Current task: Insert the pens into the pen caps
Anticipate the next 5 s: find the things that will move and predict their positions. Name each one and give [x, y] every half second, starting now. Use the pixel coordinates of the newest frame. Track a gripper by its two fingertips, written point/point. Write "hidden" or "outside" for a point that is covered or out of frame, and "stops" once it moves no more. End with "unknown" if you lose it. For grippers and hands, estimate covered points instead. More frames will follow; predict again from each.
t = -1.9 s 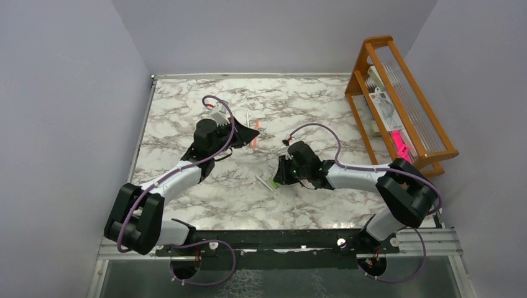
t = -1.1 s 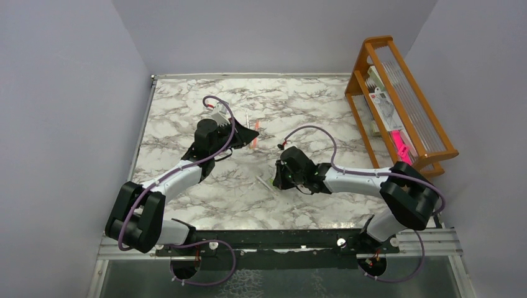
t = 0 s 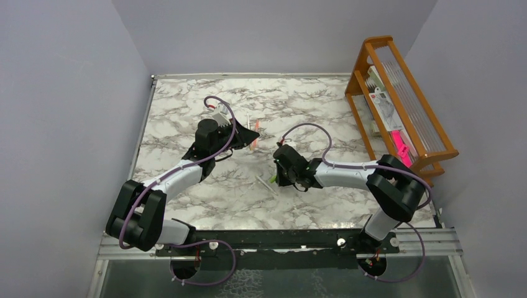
green pen cap: [273, 179] [271, 176] [269, 175] hidden hidden [288, 147] [286, 120] [286, 115] stops
white pen with yellowish end: [249, 132] [249, 132] [249, 132] [248, 132] [248, 132] [252, 136] [276, 147] [278, 145] stops
robot's left gripper: [258, 134]/[259, 134] [258, 134]/[259, 134] [258, 134]/[258, 134] [256, 133]/[257, 133] [256, 133]/[257, 133] [260, 139]/[261, 139] [286, 152]/[287, 152] [289, 151]/[289, 151] stops
robot's right gripper: [276, 180]/[278, 180] [274, 174]/[276, 174] [266, 166]/[276, 164] [265, 174]/[273, 172] [267, 173]/[269, 173] [285, 152]/[286, 152] [287, 120]/[288, 119] stops

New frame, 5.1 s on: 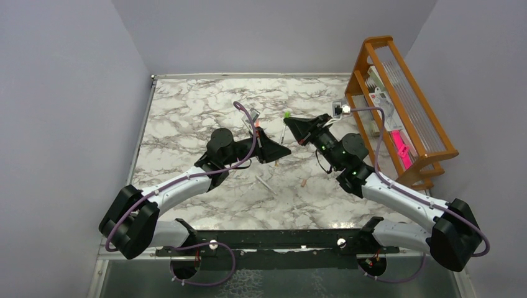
green pen cap: [287, 115] [289, 113] [288, 114] [287, 117] [289, 119] [291, 120] [293, 119] [295, 119] [297, 119] [295, 110] [282, 81]
white pen with yellowish end: [281, 146] [282, 146] [282, 146] [282, 145] [283, 144] [285, 143] [287, 142] [289, 140] [291, 140] [290, 131] [283, 99]
robot's left gripper: [291, 151]/[291, 151] [291, 152]/[292, 152] [292, 152]/[292, 152] [292, 151]/[293, 152] [293, 149]/[294, 150] [295, 146]/[295, 146] [297, 142]/[297, 143] [298, 142]/[299, 142] [299, 142]/[300, 142] [300, 136]/[300, 137] [295, 99]/[295, 100]
robot's right gripper: [286, 118]/[287, 117] [288, 116]/[289, 116] [287, 117]/[288, 117] [287, 119]/[288, 118] [289, 122]/[290, 122] [290, 125]/[291, 125] [291, 123]/[292, 123] [293, 123]/[293, 123] [294, 125]/[295, 125] [293, 128]/[293, 128] [283, 161]/[284, 161]

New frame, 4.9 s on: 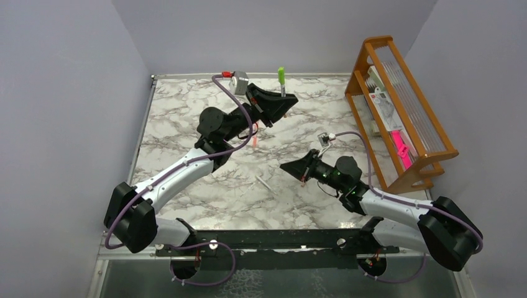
green pen cap: [282, 76] [286, 101] [290, 109] [294, 112] hidden hidden hidden hidden hidden hidden hidden
white pen with yellowish end: [283, 95] [283, 118] [285, 125] [289, 128] [291, 130] [291, 130] [295, 129] [299, 128] [296, 135] hidden hidden
robot's left gripper: [296, 96]/[296, 97] [295, 121]/[296, 122] [297, 129]/[297, 130] [300, 133]/[301, 134] [302, 136]/[302, 137] [302, 137]/[302, 138] [306, 134]/[306, 135] [309, 133]/[309, 135] [308, 139]/[308, 140] [296, 136]/[297, 136] [274, 131]/[275, 131]
robot's right gripper: [281, 165]/[281, 164] [296, 126]/[305, 122] [290, 114]/[298, 109] [289, 113]/[296, 107] [291, 110]/[294, 107] [292, 111]/[293, 109] [296, 111]/[298, 109] [299, 110]/[300, 109] [301, 114]/[302, 113] [322, 119]/[332, 111] [304, 138]/[316, 133]

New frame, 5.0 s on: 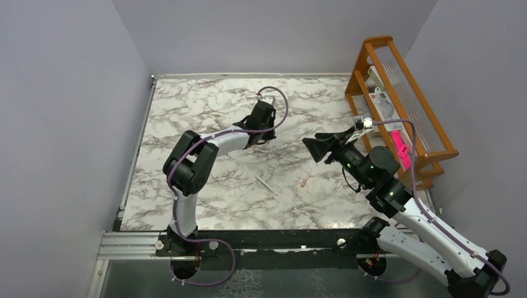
white pen: [265, 184] [265, 184] [265, 184] [265, 184] [265, 184] hidden [271, 170] [279, 159] [285, 160] [286, 157] [289, 154]
robot's left gripper: [273, 133]/[274, 133] [262, 137]/[266, 137] [260, 137]/[265, 137] [252, 135]/[258, 136] [242, 144]/[248, 144] [242, 143]/[248, 142] [244, 142]/[258, 142] [271, 134]/[280, 136] [280, 132]/[283, 136] [283, 138]/[285, 142] [284, 142]/[285, 145]
robot's right gripper: [304, 138]/[315, 133] [302, 143]/[313, 139] [296, 155]/[307, 149] [275, 185]/[286, 173] [267, 186]/[277, 177] [268, 189]/[276, 182] [275, 180]/[277, 179] [286, 166]/[288, 164] [294, 166]/[296, 164] [292, 162]/[293, 161] [293, 156]/[294, 155]

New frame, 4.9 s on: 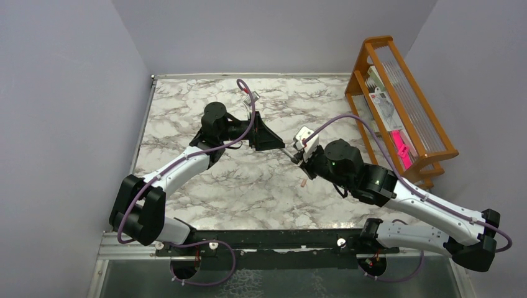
white pen: [289, 154] [289, 153] [292, 146] [299, 133] [303, 128] [312, 131] [316, 130] stops
robot's left gripper: [283, 141]/[285, 145] [285, 144]/[285, 144] [286, 141]/[287, 141] [291, 125]/[291, 125] [294, 123]/[294, 122] [305, 126]/[305, 125] [307, 126]/[307, 125] [307, 122]/[307, 122] stops
robot's right gripper: [293, 157]/[294, 155] [294, 156]/[295, 154] [297, 154]/[301, 150] [319, 139]/[336, 131] [317, 140]/[335, 133] [320, 137]/[338, 131] [328, 136]/[346, 130] [318, 117]/[338, 109] [274, 116]/[287, 94] [306, 122]/[316, 107] [309, 127]/[318, 113]

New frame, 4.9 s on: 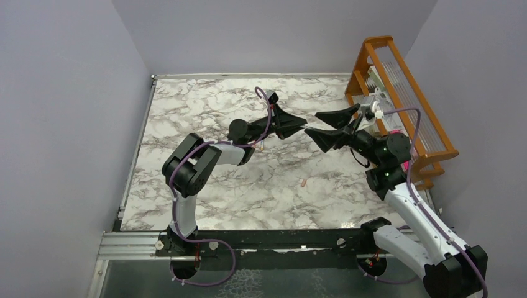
white pen: [315, 128] [314, 125] [312, 125] [315, 128] [320, 137] [315, 145] [313, 146] [312, 147] [311, 148] [306, 171] [303, 166]
robot's left gripper: [307, 122]/[307, 121] [307, 120]/[307, 119] [307, 121]/[307, 120] [302, 118]/[300, 116] [301, 129]/[297, 133] [308, 149]/[301, 157] [305, 133]/[300, 141] [311, 151]/[306, 158] [315, 154]/[312, 158] [317, 158]/[315, 160] [311, 161]/[311, 161]
robot's right gripper: [307, 127]/[317, 113] [310, 128]/[317, 118] [314, 122]/[316, 120] [320, 122]/[321, 121] [319, 133]/[321, 131] [313, 140]/[314, 138] [313, 144]/[314, 142] [309, 143]/[310, 141] [307, 145]/[308, 143] [308, 148]/[309, 145] [321, 133]/[331, 127]

